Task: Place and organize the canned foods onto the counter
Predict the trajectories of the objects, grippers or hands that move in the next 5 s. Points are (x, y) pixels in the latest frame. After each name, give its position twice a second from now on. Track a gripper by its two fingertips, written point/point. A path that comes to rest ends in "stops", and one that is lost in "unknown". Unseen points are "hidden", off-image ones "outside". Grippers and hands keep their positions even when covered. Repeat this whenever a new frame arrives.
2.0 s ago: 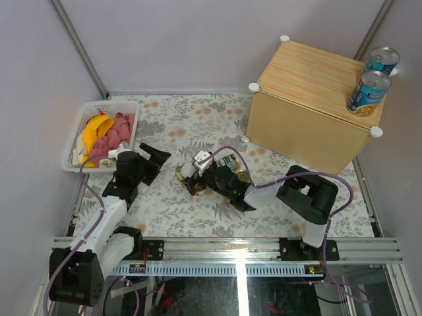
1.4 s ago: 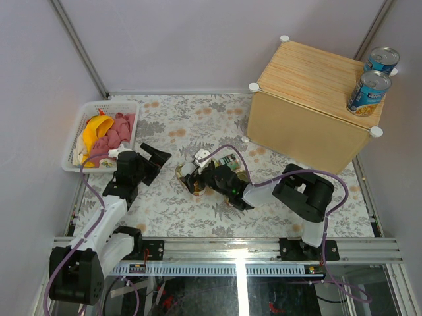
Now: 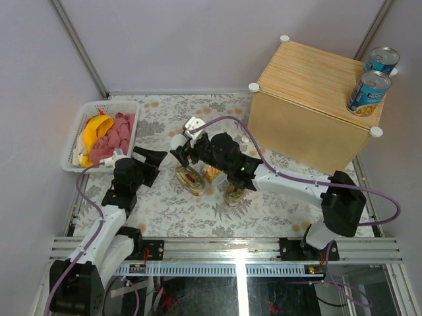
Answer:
robot's left gripper: (158, 169)/(165, 152) (160, 166)/(166, 148) (161, 164)/(167, 146) (160, 159)/(168, 142) (161, 153)/(170, 137) (160, 151)/(170, 136) (159, 150)/(169, 135) (159, 150)/(169, 135) (159, 152)/(170, 137) stops
robot's right gripper: (171, 150)/(184, 135) (198, 87)/(217, 76) (265, 57)/(287, 55) (304, 52)/(325, 54) (319, 54)/(339, 59) (332, 56)/(351, 63) (338, 59)/(356, 68) (336, 56)/(353, 65) (337, 55)/(353, 64) (334, 53)/(356, 65) (332, 51)/(354, 62)

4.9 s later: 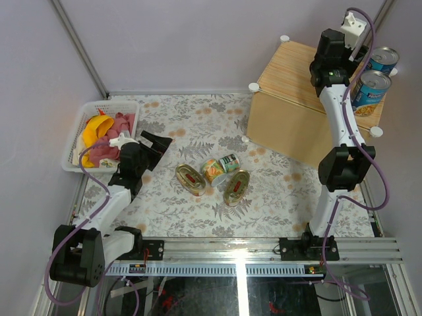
robot's left gripper: (160, 154)/(170, 139) (160, 154)/(170, 139) (160, 155)/(169, 140) (159, 159)/(167, 143) (160, 161)/(168, 145) (159, 159)/(167, 144) (159, 160)/(167, 145) (159, 161)/(167, 146) stops
robot's right gripper: (332, 51)/(354, 63) (328, 43)/(352, 53) (302, 35)/(330, 41) (213, 83)/(238, 74) (212, 120)/(233, 127) (223, 136)/(234, 153) (225, 145)/(235, 162) (227, 148)/(236, 164) (226, 150)/(236, 166) (226, 154)/(236, 170) (227, 156)/(235, 169)

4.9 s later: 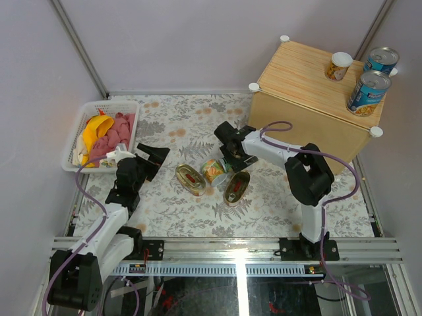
robot's right gripper: (227, 156)/(235, 170) (226, 155)/(235, 168) (223, 157)/(236, 166) (223, 161)/(237, 163) (217, 162)/(229, 158) (214, 163)/(229, 155) (214, 159)/(230, 151) (213, 165)/(229, 157) (214, 167)/(228, 161) (213, 163)/(226, 156) (210, 141)/(225, 133)

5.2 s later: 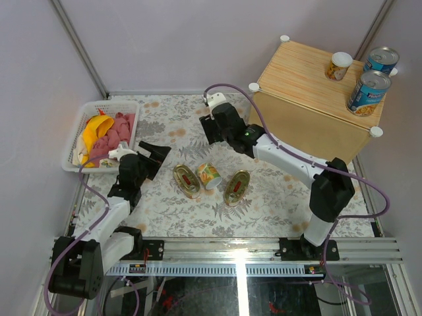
small green can: hidden hidden hidden (290, 78) (315, 78) (330, 80) (330, 81) stops
robot's left gripper: (160, 162)/(168, 147) (161, 161)/(169, 145) (161, 158)/(170, 142) (161, 155)/(171, 140) (162, 154)/(173, 139) (165, 153)/(176, 138) stops
robot's right gripper: (209, 132)/(225, 124) (219, 98)/(238, 91) (249, 81)/(270, 78) (285, 76)/(307, 79) (309, 78)/(330, 85) (324, 80)/(343, 88) (322, 81)/(341, 90) (320, 82)/(343, 92) (318, 85)/(339, 93) (320, 85)/(338, 92) (324, 83)/(342, 91)

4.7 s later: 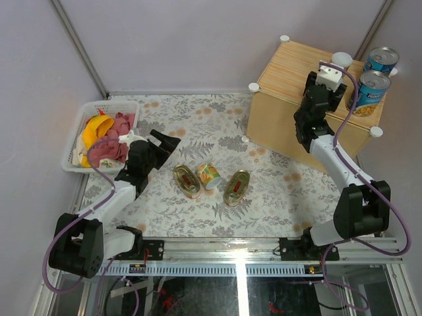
robot's left gripper: (167, 153)/(178, 139) (167, 153)/(178, 138) (168, 155)/(179, 141) (167, 155)/(178, 141) (169, 156)/(179, 142) (169, 155)/(180, 141) (169, 155)/(179, 141) (170, 159)/(179, 144) (173, 158)/(184, 144) (178, 159)/(189, 145) (178, 163)/(189, 148)
robot's right gripper: (322, 83)/(340, 91) (324, 84)/(342, 91) (318, 85)/(341, 93) (316, 86)/(339, 94) (317, 84)/(343, 93) (310, 88)/(337, 96) (303, 92)/(331, 99) (293, 103)/(321, 108) (258, 128)/(282, 124) (222, 161)/(240, 152) (208, 174)/(225, 165)

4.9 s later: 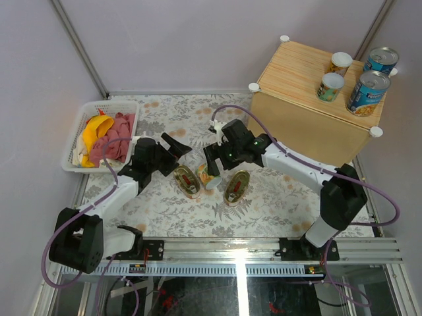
small orange and green fruit can: (209, 176) (209, 176) (209, 176) (209, 177) (208, 177) (209, 177) (209, 176) (212, 176) (215, 175) (216, 160) (213, 140)
robot's right gripper: (209, 173)/(225, 164) (206, 178)/(222, 170) (204, 181)/(220, 173) (203, 183)/(219, 175) (195, 174)/(211, 166) (196, 175)/(212, 168) (197, 174)/(211, 168) (201, 174)/(214, 167) (204, 172)/(218, 165) (205, 158)/(219, 150) (202, 143)/(218, 134)

